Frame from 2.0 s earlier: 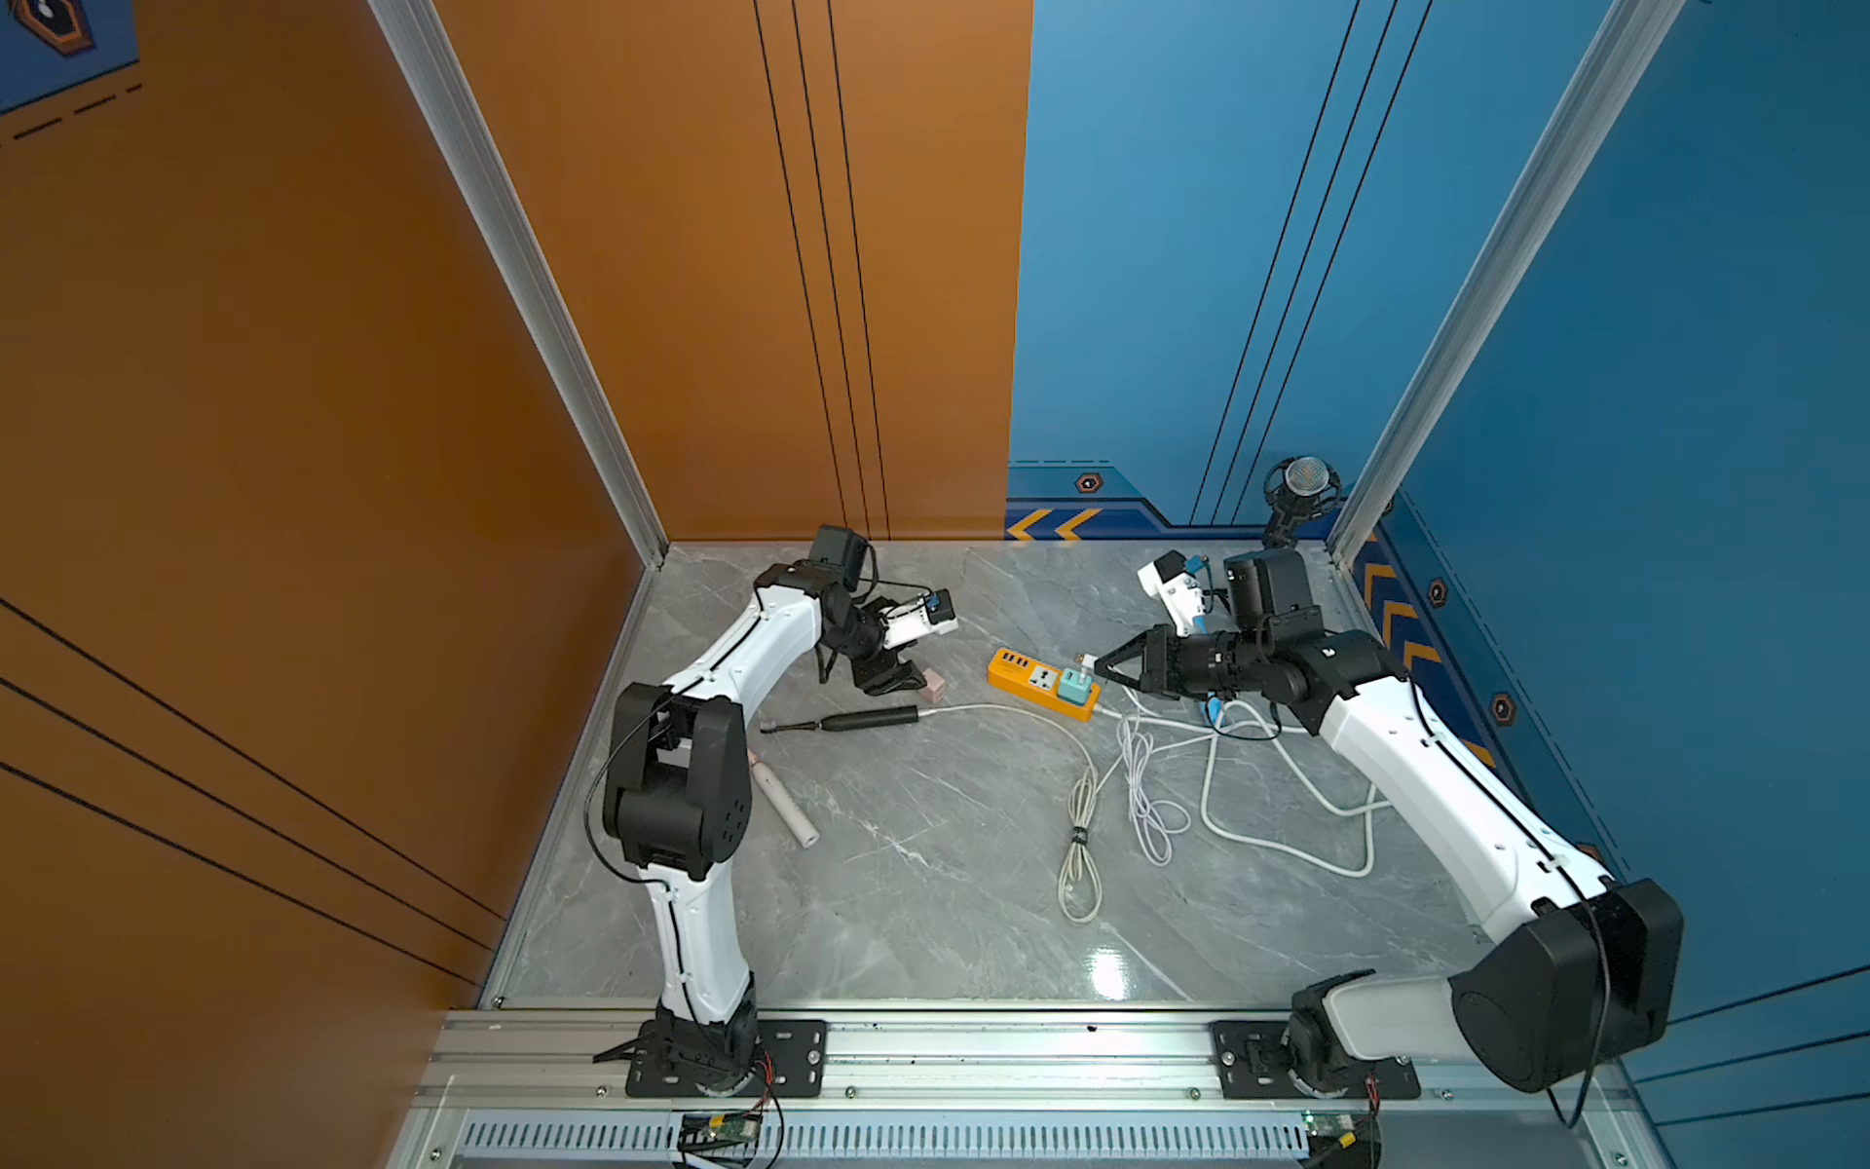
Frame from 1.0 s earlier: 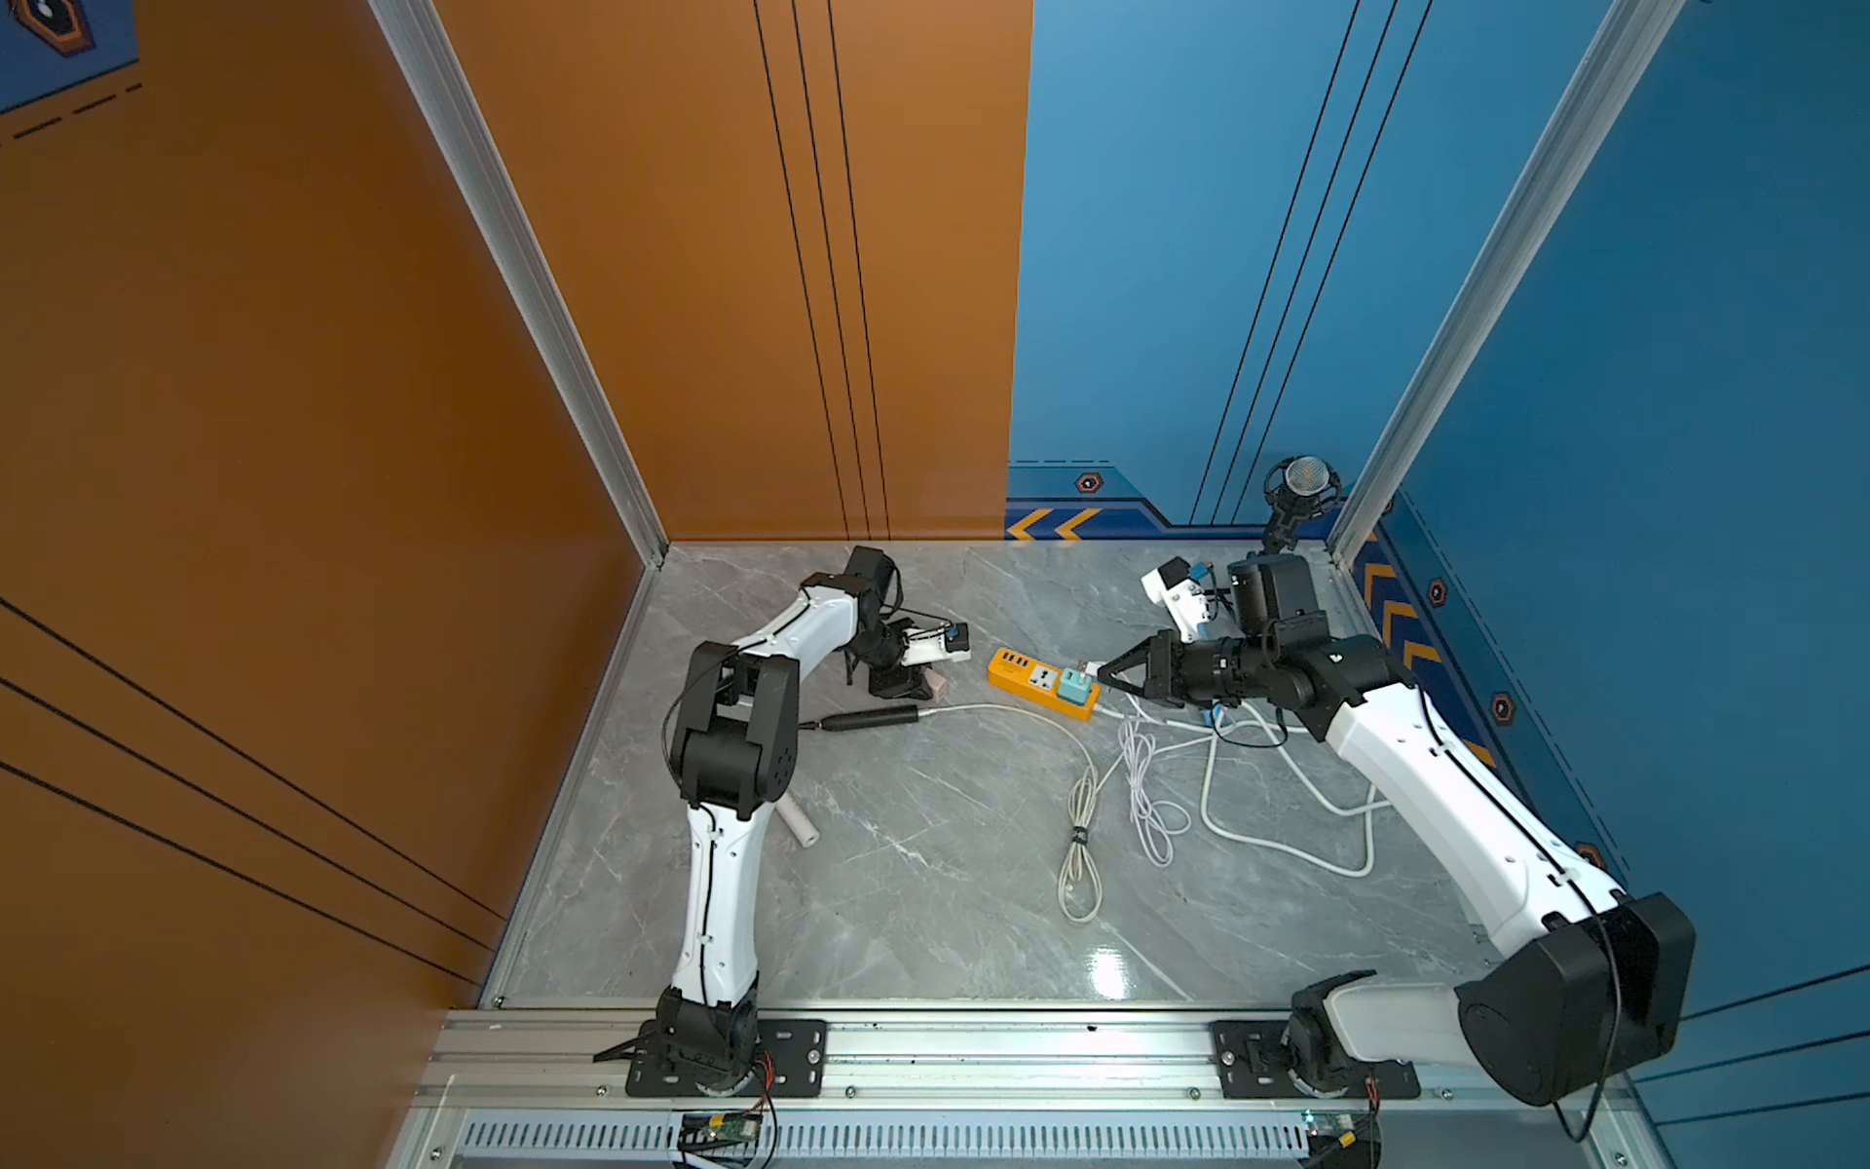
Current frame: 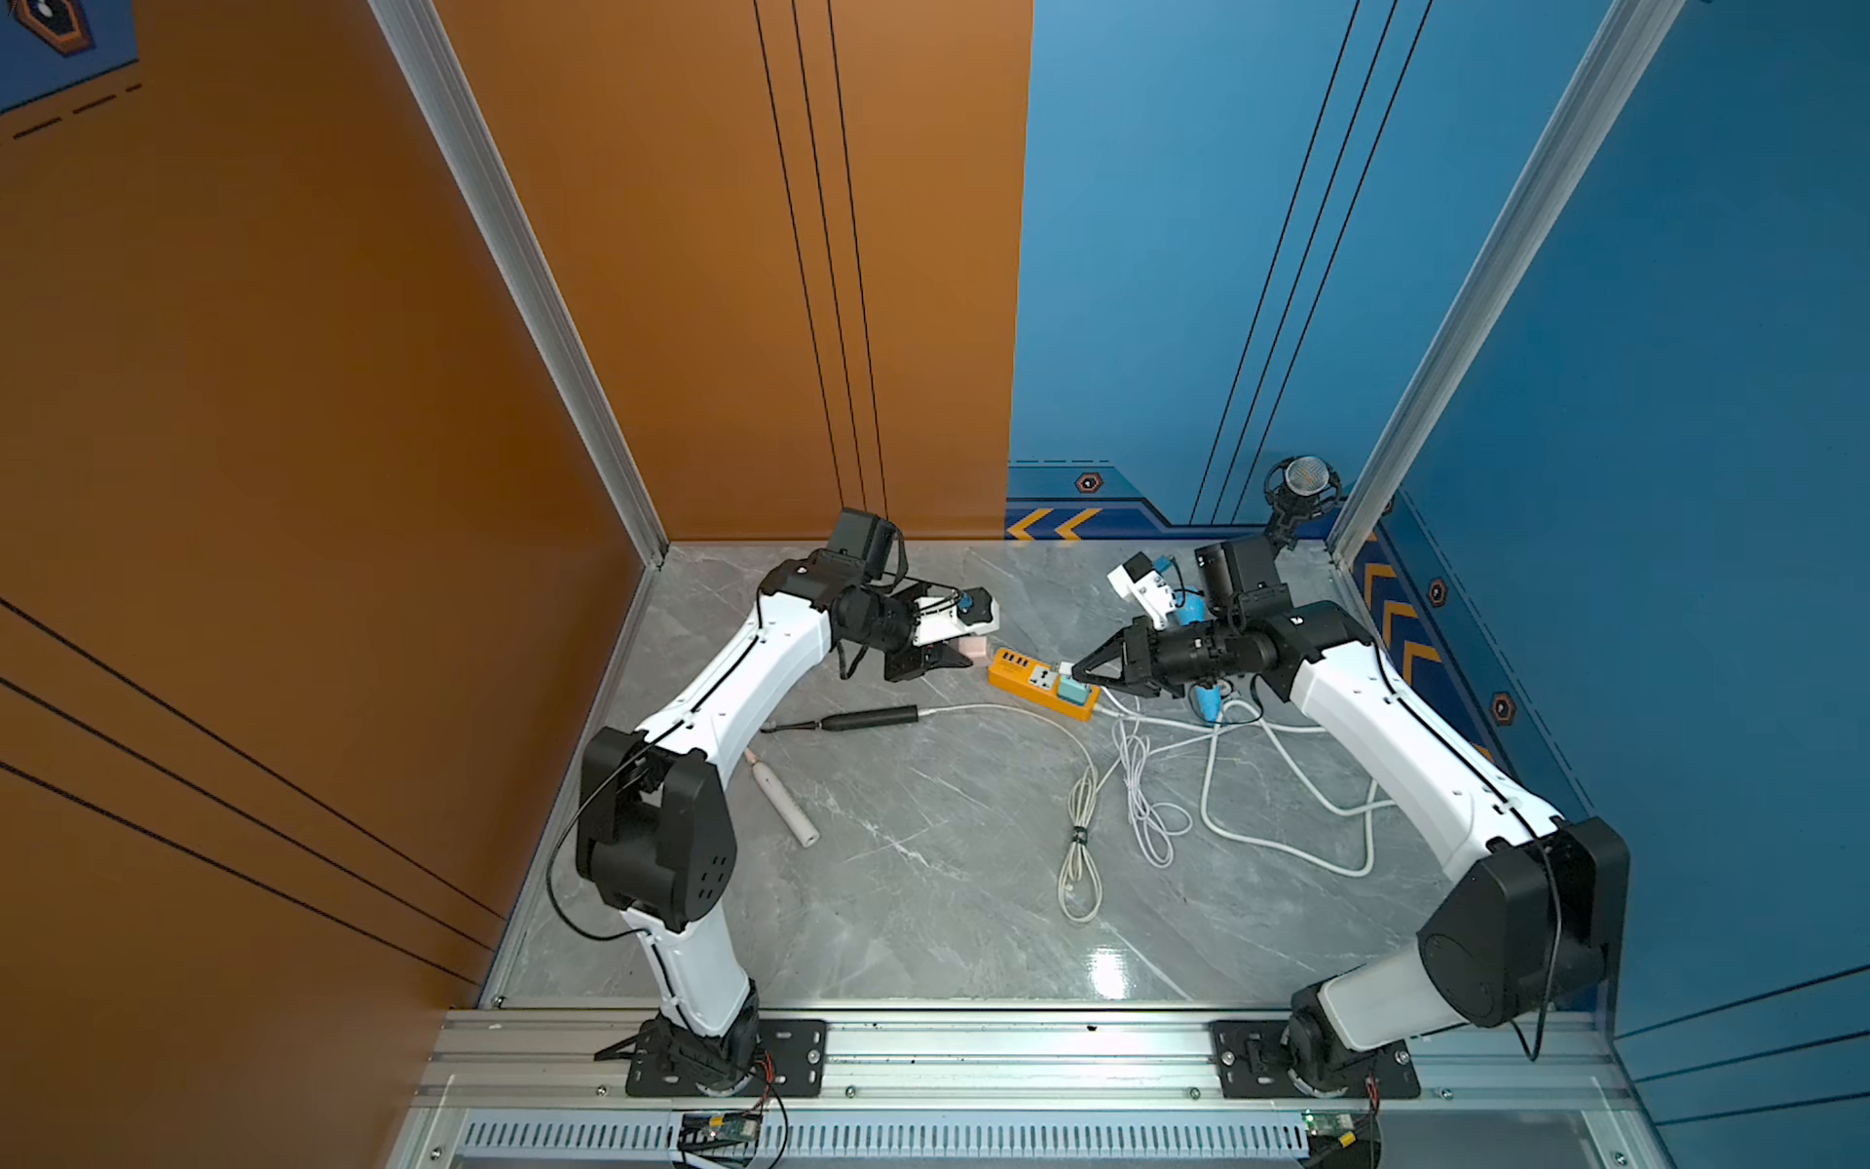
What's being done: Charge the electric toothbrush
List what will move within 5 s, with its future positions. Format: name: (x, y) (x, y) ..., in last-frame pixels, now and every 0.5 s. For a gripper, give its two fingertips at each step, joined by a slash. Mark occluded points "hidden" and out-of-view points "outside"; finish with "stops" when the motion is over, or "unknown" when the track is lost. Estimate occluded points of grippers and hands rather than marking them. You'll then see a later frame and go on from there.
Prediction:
pink charger plug: (973, 649) (993, 669) (993, 672) (996, 672) (1012, 685) (1021, 692) (995, 753) hidden hidden hidden hidden
robot's left gripper: (968, 642)/(968, 663) (989, 665)/(988, 688) (992, 666)/(991, 690) (996, 667)/(994, 691) (1008, 674)/(1005, 698) (1022, 683)/(1017, 708) (988, 754)/(984, 776) (960, 767)/(960, 786) (960, 769)/(967, 810) (973, 781)/(984, 835) (977, 799)/(997, 840)
robot's right gripper: (1074, 674)/(1076, 675) (1040, 683)/(1041, 684) (1035, 677)/(1036, 678) (1039, 680)/(1040, 681) (1047, 693)/(1048, 694) (1057, 706)/(1058, 707) (1109, 692)/(1111, 693) (1117, 701)/(1119, 702) (1118, 711)/(1121, 711) stops

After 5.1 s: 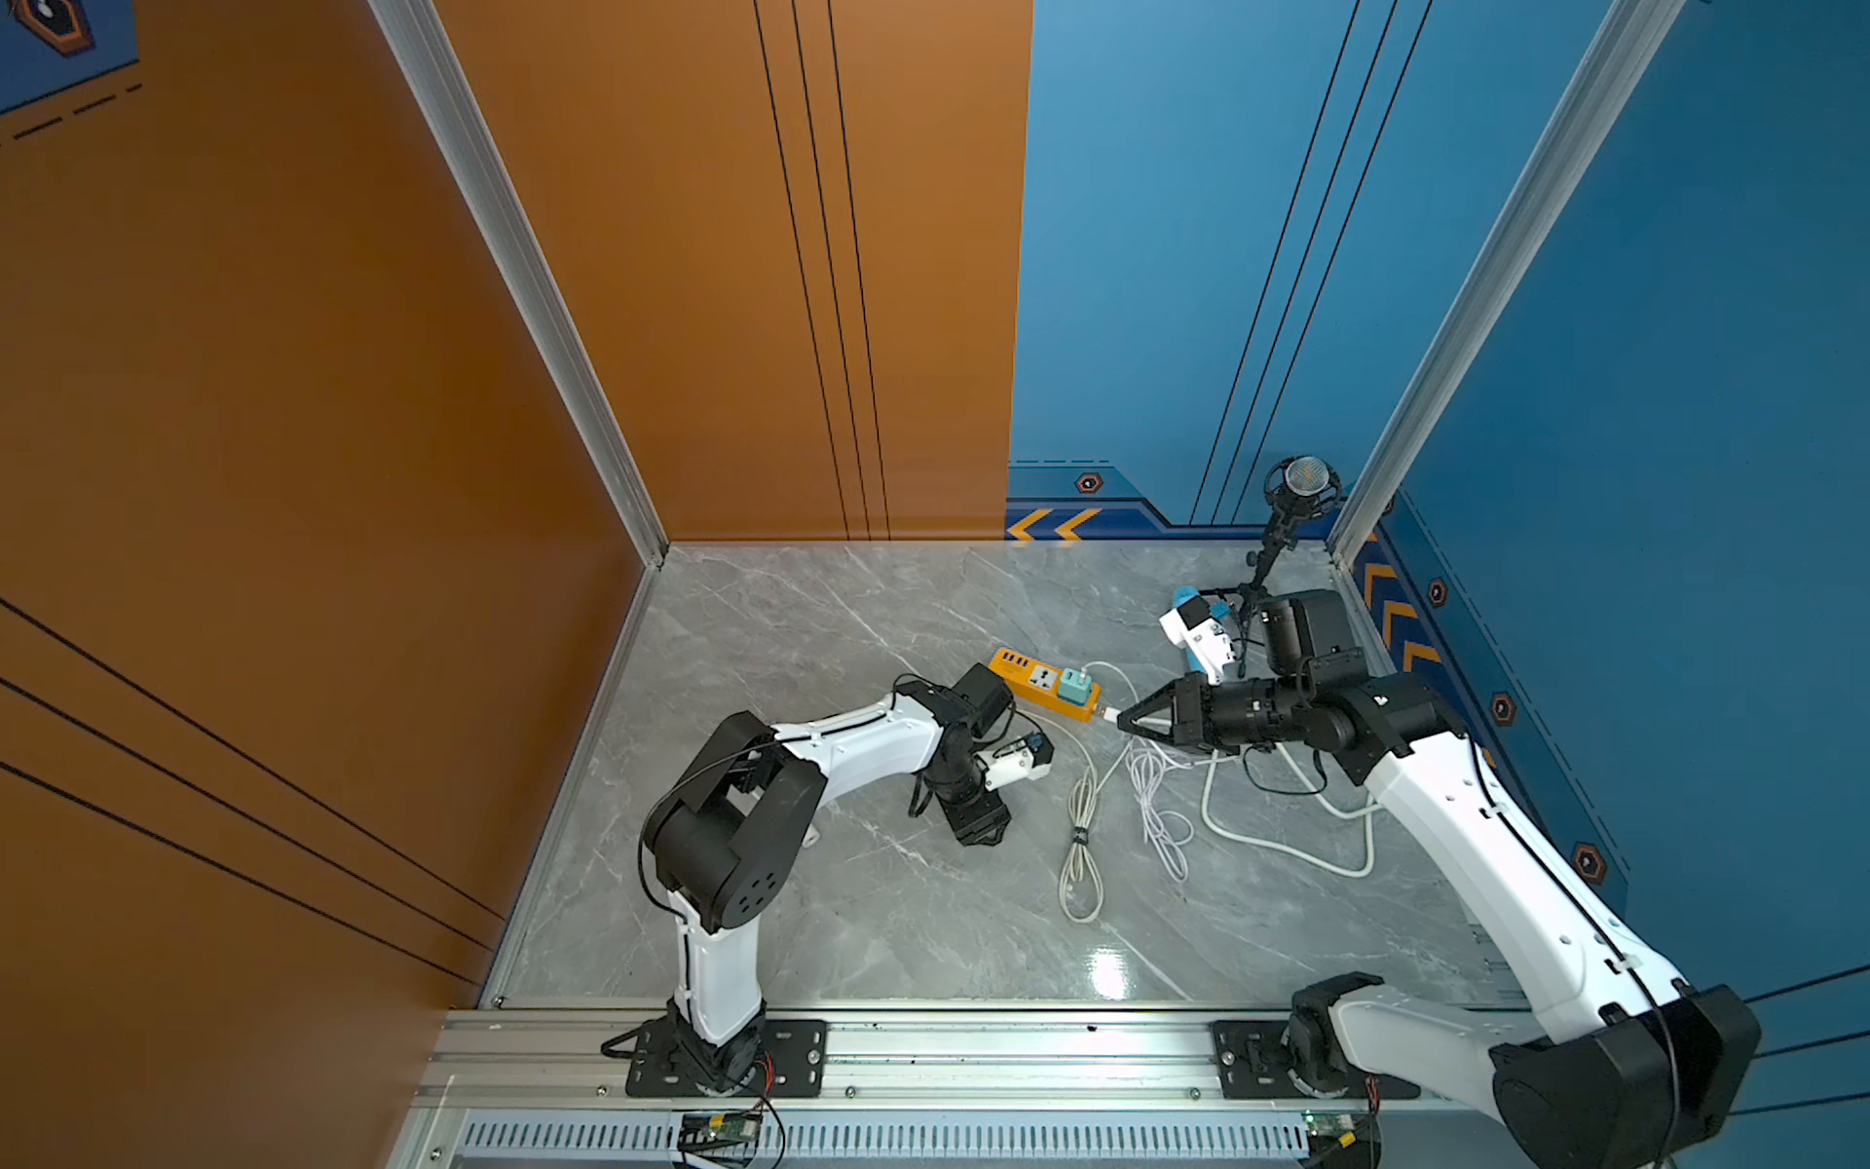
pink charger plug: hidden hidden hidden hidden (1012, 617) (1009, 614) (1009, 614) (1011, 616) (1013, 619) (1028, 628) (1028, 710)
white charging cable: (1157, 795) (1157, 793) (1148, 788) (1126, 778) (1113, 772) (1112, 770) (1112, 769) (1115, 771) (1116, 772) (1122, 777) (1145, 810)
robot's left gripper: (978, 805)/(996, 840) (972, 779)/(983, 808) (982, 663)/(983, 697) (1002, 618)/(1001, 645) (997, 594)/(1002, 623) (995, 593)/(1000, 622) (996, 594)/(1001, 623) (996, 594)/(1002, 623) (1002, 598)/(1007, 627) (1022, 608)/(1024, 637) (1014, 685)/(1013, 715)
robot's right gripper: (1120, 722)/(1122, 723) (1126, 718)/(1128, 719) (1090, 677)/(1091, 679) (1066, 636)/(1067, 639) (1053, 629)/(1054, 631) (1047, 630)/(1048, 633) (1047, 624)/(1048, 626) (1050, 625)/(1050, 627) (1047, 625)/(1048, 628) (1050, 641)/(1051, 643) (1048, 653)/(1056, 668)

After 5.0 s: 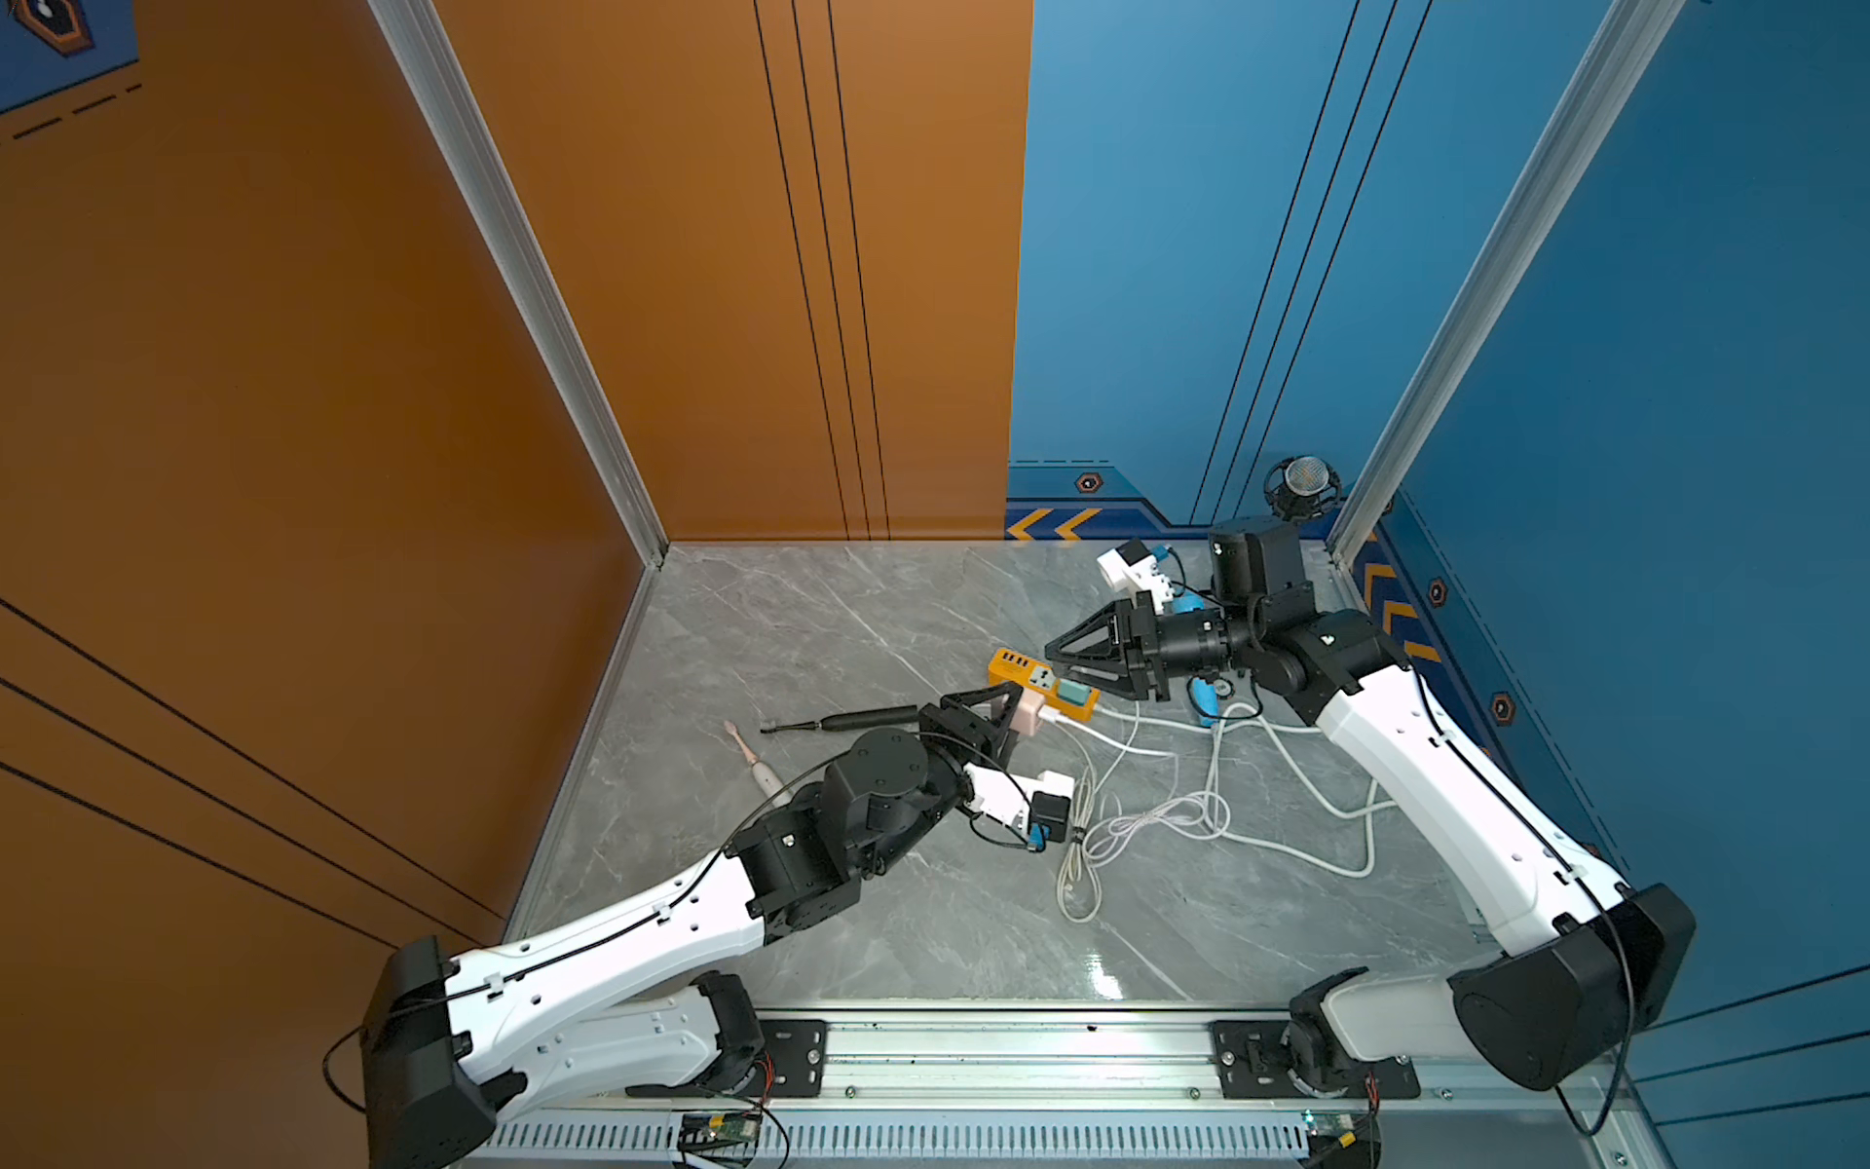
pink charger plug: (1028, 710) hidden hidden hidden (920, 845) stops
white charging cable: (1145, 810) (1142, 821) (1135, 824) (1127, 824) (1122, 824) (1122, 824) (1116, 821) (1087, 807) stops
robot's left gripper: (1014, 685)/(1013, 715) (905, 789)/(907, 825) (906, 821)/(913, 854) (903, 809)/(920, 864) (905, 719)/(942, 797) (907, 722)/(947, 796) (873, 685)/(939, 730) (967, 643)/(989, 702) (1012, 677)/(1014, 725) (1035, 706)/(1036, 730) (1036, 713)/(1036, 718)
robot's right gripper: (1048, 653)/(1056, 668) (1120, 648)/(1144, 662) (1144, 670)/(1175, 686) (1235, 722)/(1270, 745) (1204, 738)/(1227, 744) (1215, 732)/(1223, 733) (1204, 722)/(1208, 722) (1057, 693)/(1059, 692) (1032, 709)/(1034, 707) stops

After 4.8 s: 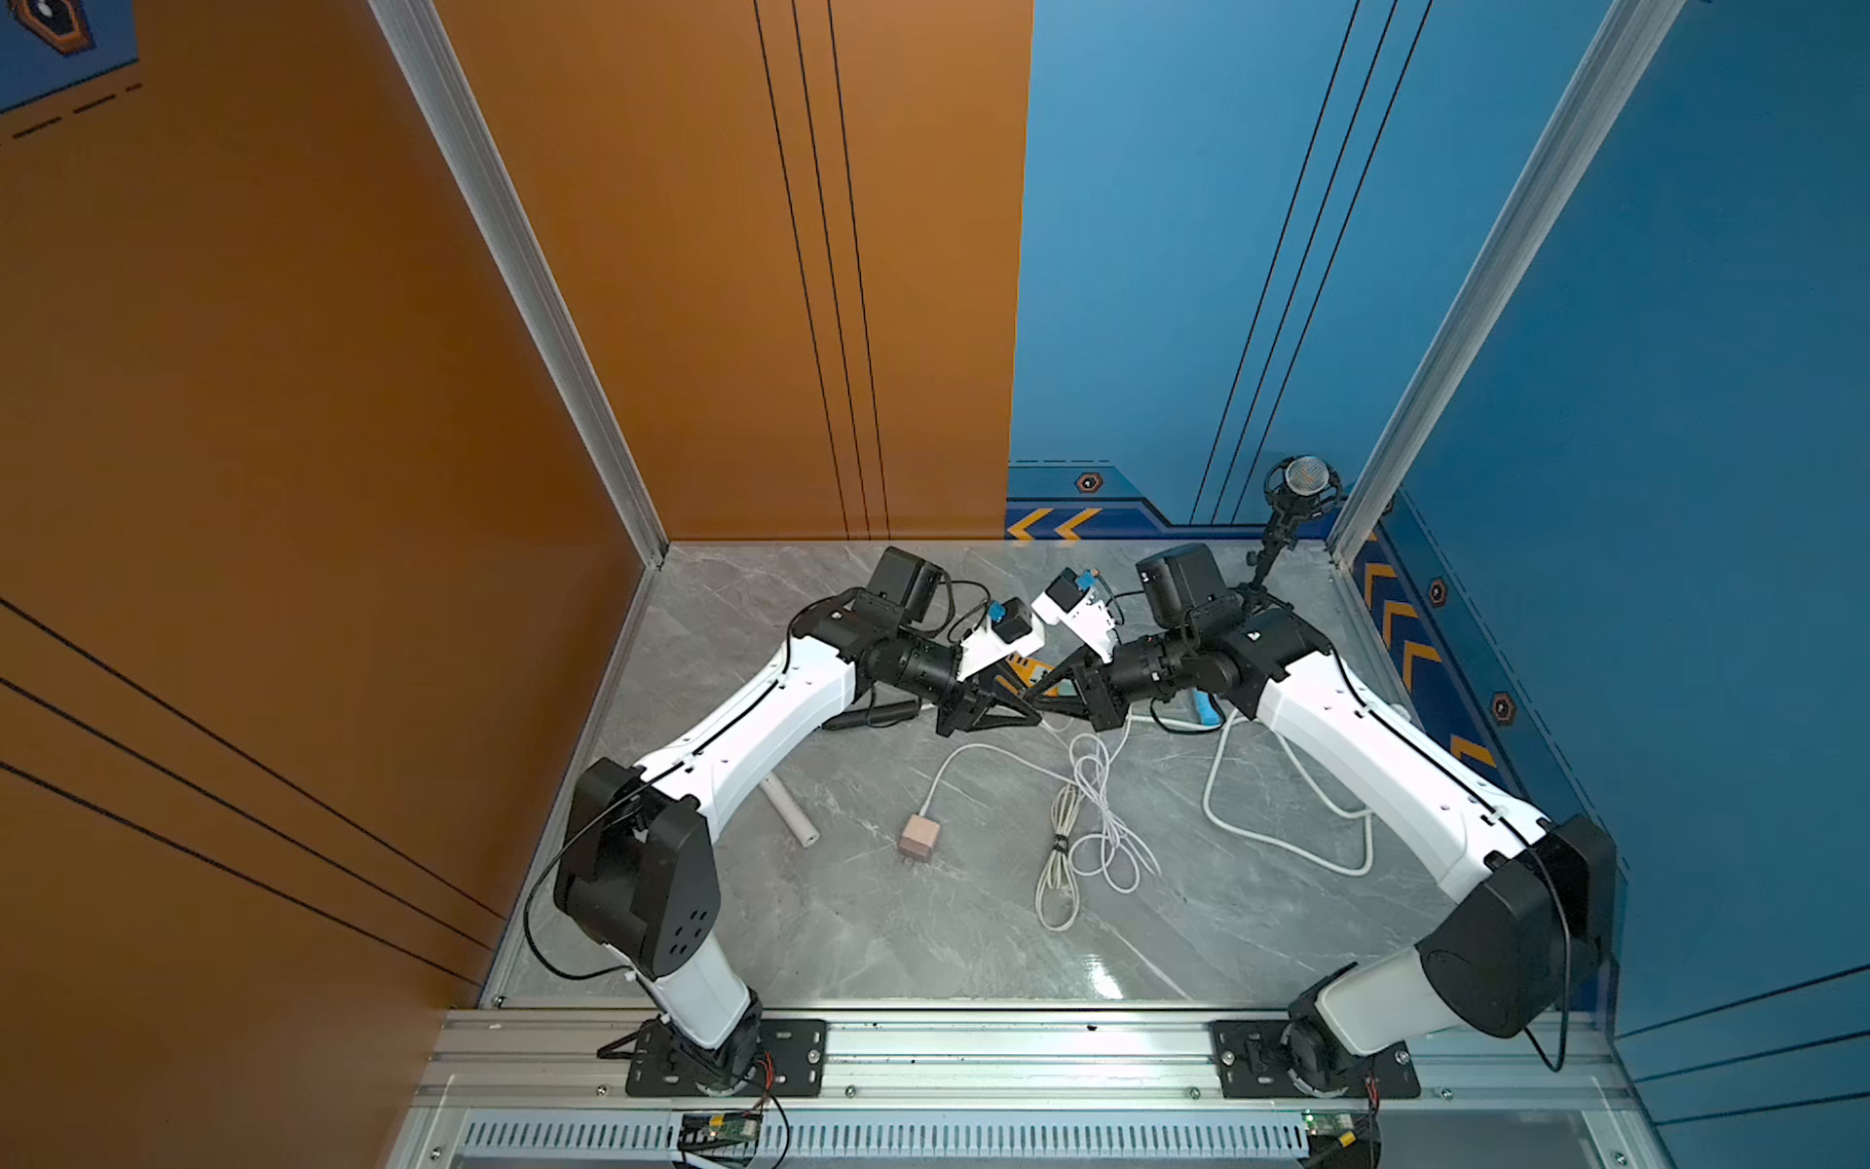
white charging cable: (1081, 804) (1081, 801) (1081, 801) (1081, 801) (1081, 801) (1081, 799) (1079, 791) (1072, 763) stops
robot's left gripper: (1038, 705)/(1038, 720) (1036, 715)/(1036, 716) (1022, 692)/(1028, 712) (991, 718)/(993, 741) (990, 720)/(991, 737) (995, 727)/(995, 730) (1010, 642)/(1010, 645) (1020, 654)/(1020, 657) (1027, 662)/(1027, 664) (1032, 668)/(1032, 671) (1024, 651)/(1032, 687)
robot's right gripper: (1027, 701)/(1028, 700) (1027, 704)/(1033, 696) (1055, 739)/(1072, 725) (1080, 714)/(1102, 702) (1098, 711)/(1120, 698) (1102, 707)/(1125, 696) (1094, 680)/(1110, 676) (1051, 677)/(1059, 675) (1041, 663)/(1047, 661) (1035, 659)/(1038, 658) (1043, 648)/(1044, 647)

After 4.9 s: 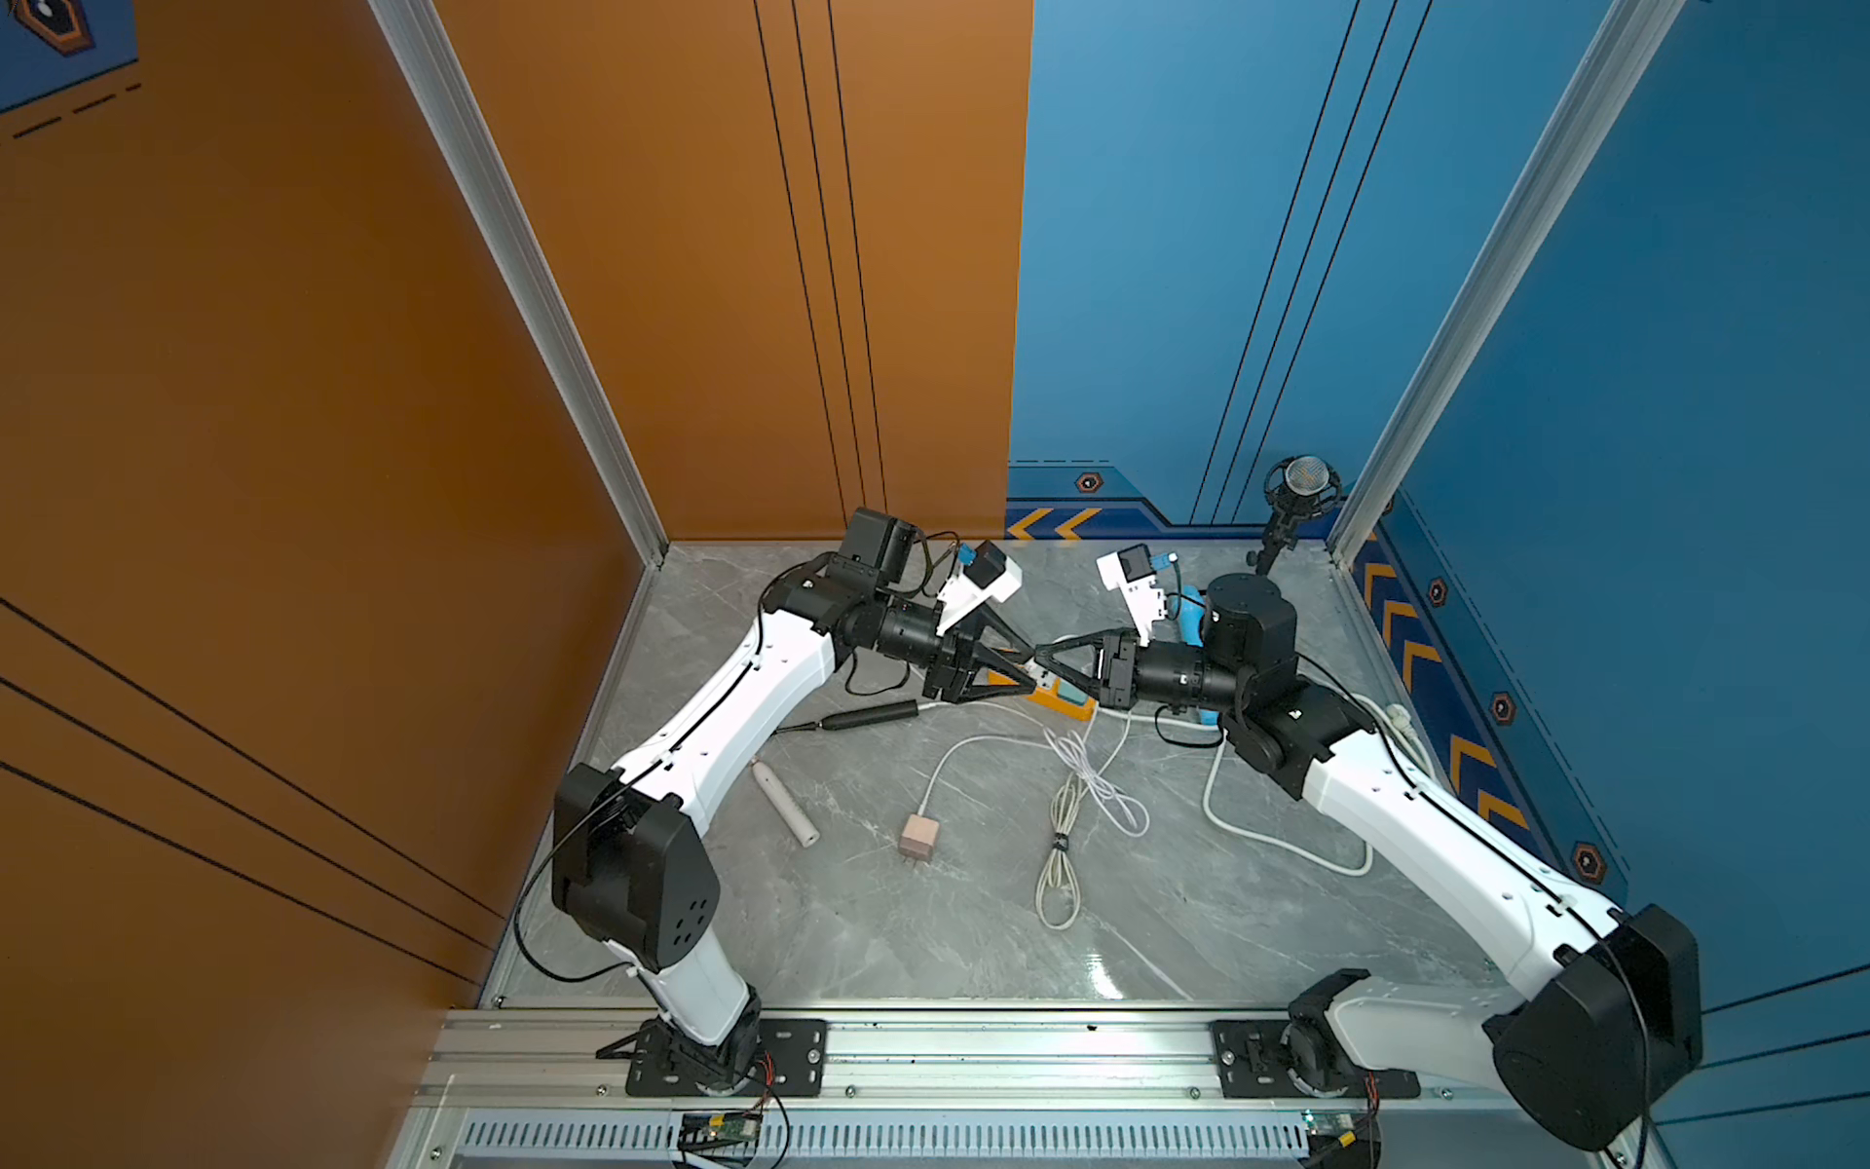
white charging cable: (1072, 763) (1096, 748) (1102, 739) (1102, 739) (1102, 742) (1081, 749) (1052, 740) (1040, 734) stops
white and pink electric toothbrush: (777, 792) (777, 792) (777, 792) (777, 792) (796, 770) (863, 673) (927, 631) (955, 615) stops
robot's left gripper: (1033, 657)/(1033, 686) (782, 711)/(822, 699) (760, 805)/(796, 781) (777, 813)/(796, 800) (801, 790)/(813, 779) (872, 670)/(879, 654) (945, 633)/(950, 617) (965, 635)/(971, 619) stops
robot's right gripper: (1037, 655)/(1039, 654) (1079, 631)/(1082, 630) (1075, 638)/(1078, 638) (1078, 643)/(1081, 643) (1079, 653)/(1082, 650) (999, 718)/(1000, 713) (1000, 683)/(1000, 679) (989, 665)/(989, 660) stops

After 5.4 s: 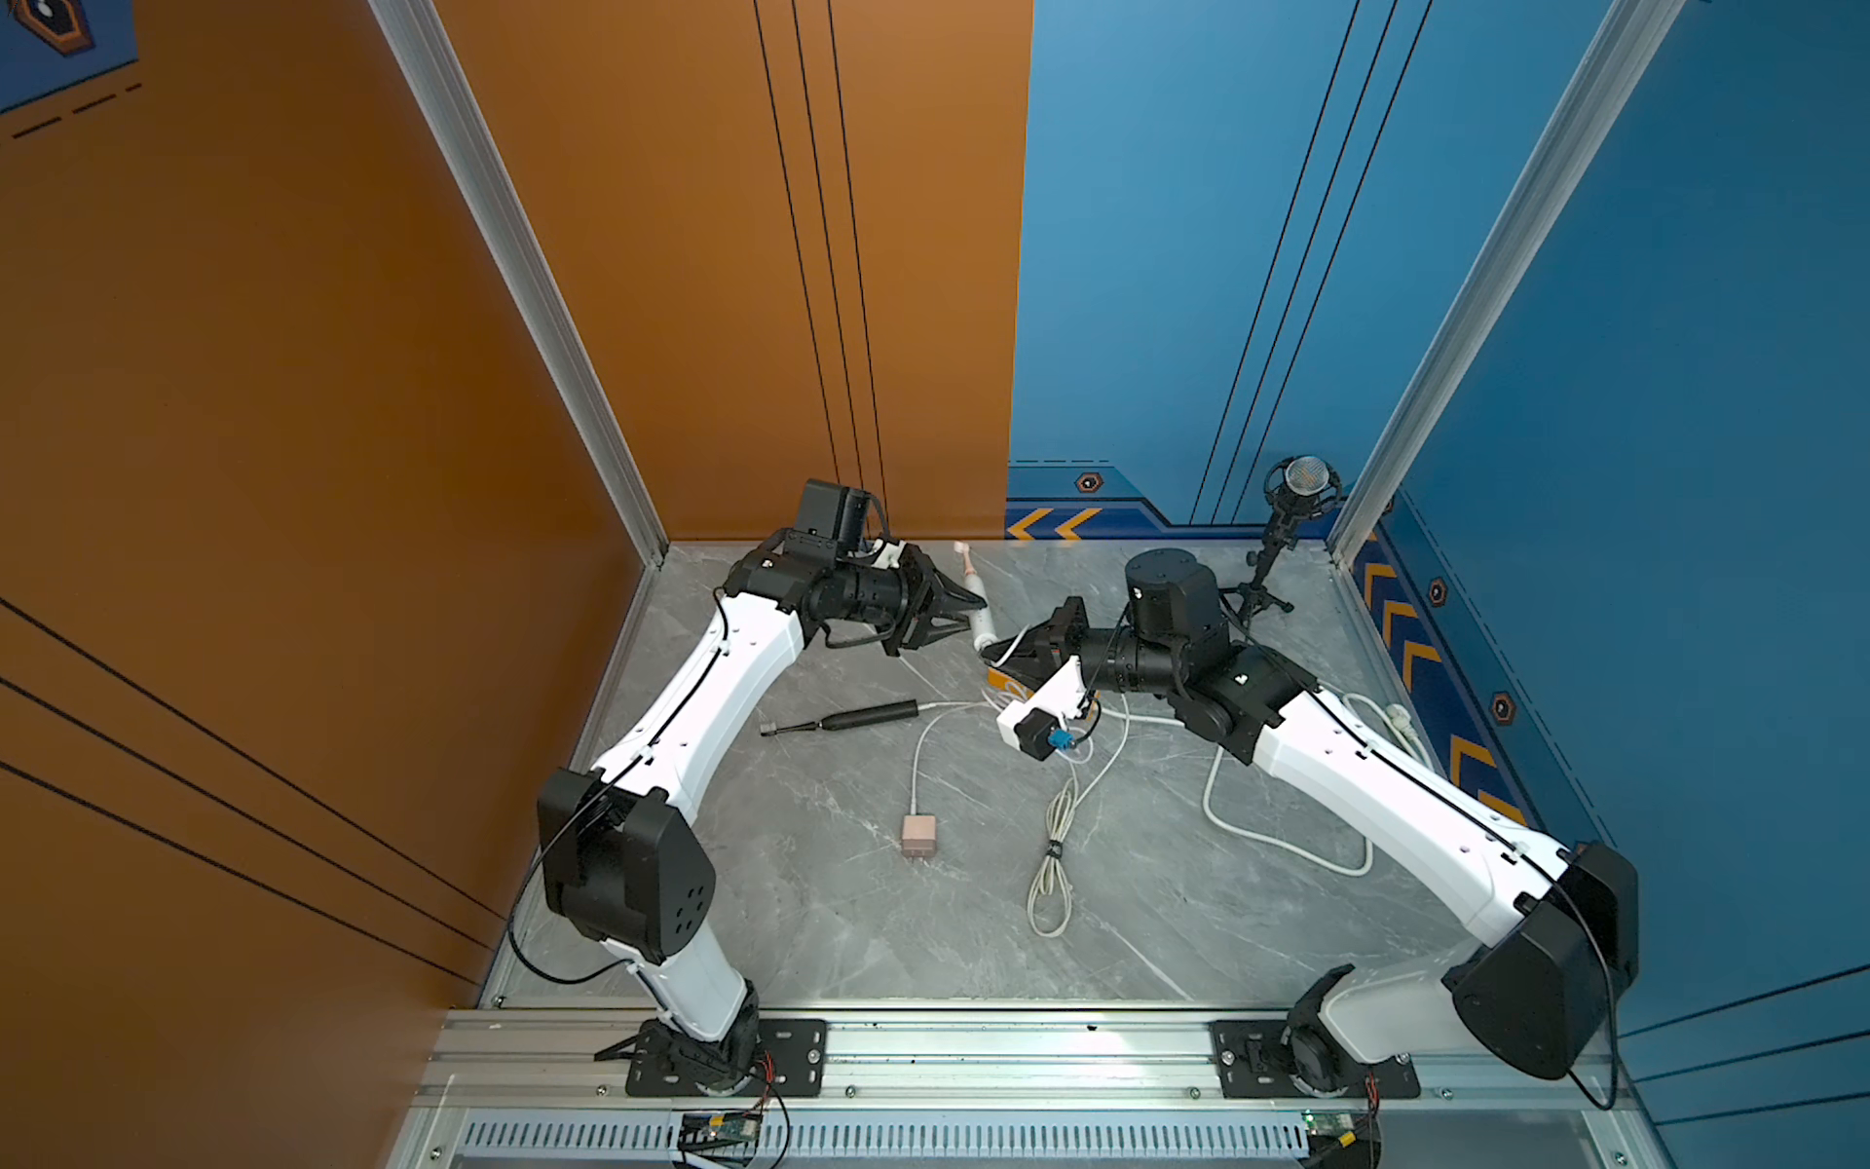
pink charger plug: (917, 836) (917, 836) (917, 835) (917, 832) (917, 831) (917, 830) (917, 830) (917, 830) (917, 830) hidden (950, 658)
white charging cable: (1031, 728) (1026, 728) (1002, 727) (974, 731) (963, 747) (951, 762) (947, 769) (947, 769) (947, 769) (935, 731) (955, 704)
white and pink electric toothbrush: (976, 605) (960, 597) (932, 586) (891, 608) (831, 690) (772, 771) (748, 804) stops
robot's left gripper: (978, 620)/(986, 606) (962, 617)/(969, 602) (949, 610)/(955, 595) (915, 590)/(924, 579) (793, 728)/(806, 718) (748, 811)/(761, 797) (756, 773)/(792, 742) (853, 781)/(882, 770) (867, 780)/(868, 780) (861, 635)/(863, 635) (951, 597)/(953, 598)
robot's right gripper: (989, 655)/(987, 651) (1004, 681)/(995, 648) (1014, 728)/(1010, 650) (1005, 783)/(1021, 695) (1012, 671)/(1054, 651) (1011, 678)/(1057, 663) (1018, 679)/(1068, 663) (1012, 692)/(1063, 675) (1014, 691)/(1067, 672) (1036, 668)/(1091, 662) (1002, 703)/(1024, 664)

